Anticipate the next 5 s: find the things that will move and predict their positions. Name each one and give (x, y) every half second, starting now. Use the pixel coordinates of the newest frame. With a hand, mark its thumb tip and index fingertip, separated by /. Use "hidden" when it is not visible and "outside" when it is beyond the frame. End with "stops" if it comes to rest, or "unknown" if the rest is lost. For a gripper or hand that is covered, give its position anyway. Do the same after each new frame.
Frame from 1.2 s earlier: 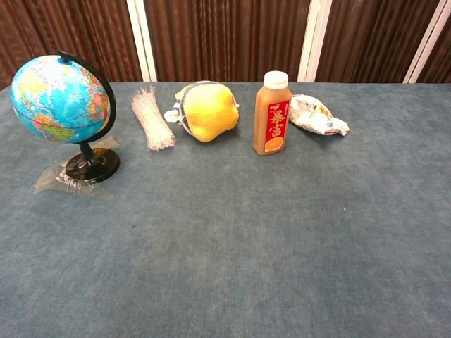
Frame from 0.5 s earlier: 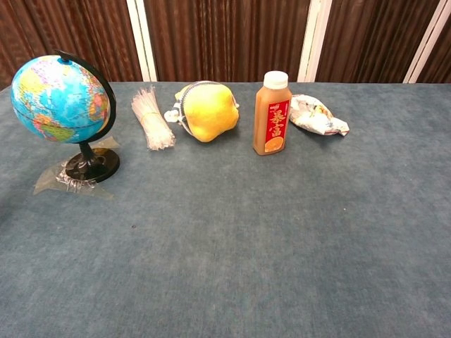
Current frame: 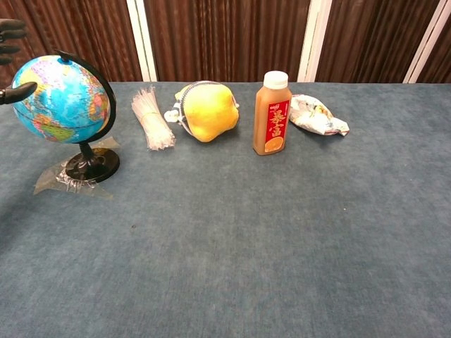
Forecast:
colorful desk globe: (63, 102) (62, 101) (63, 99) (67, 100) (67, 101) (68, 101) (63, 102) (63, 102) (65, 101) (68, 98) (72, 96)
left robot hand: (36, 85)/(25, 24) (40, 85)/(27, 27) (30, 84)/(15, 29) (20, 84)/(5, 34) (19, 83)/(12, 41) (21, 81)/(19, 39) (8, 80)/(4, 34) (8, 88)/(2, 34) (25, 93)/(11, 32) (33, 96)/(17, 36) (26, 95)/(8, 41)

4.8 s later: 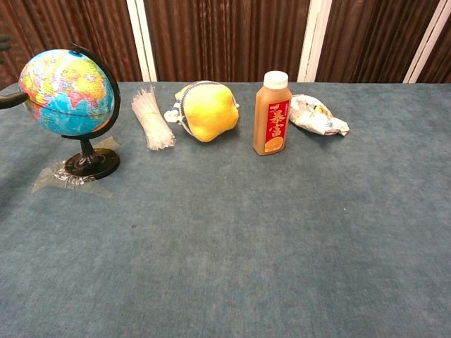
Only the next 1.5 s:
left robot hand: (27, 95)/(10, 38) (24, 95)/(7, 45) (23, 92)/(17, 48) (24, 89)/(26, 46)

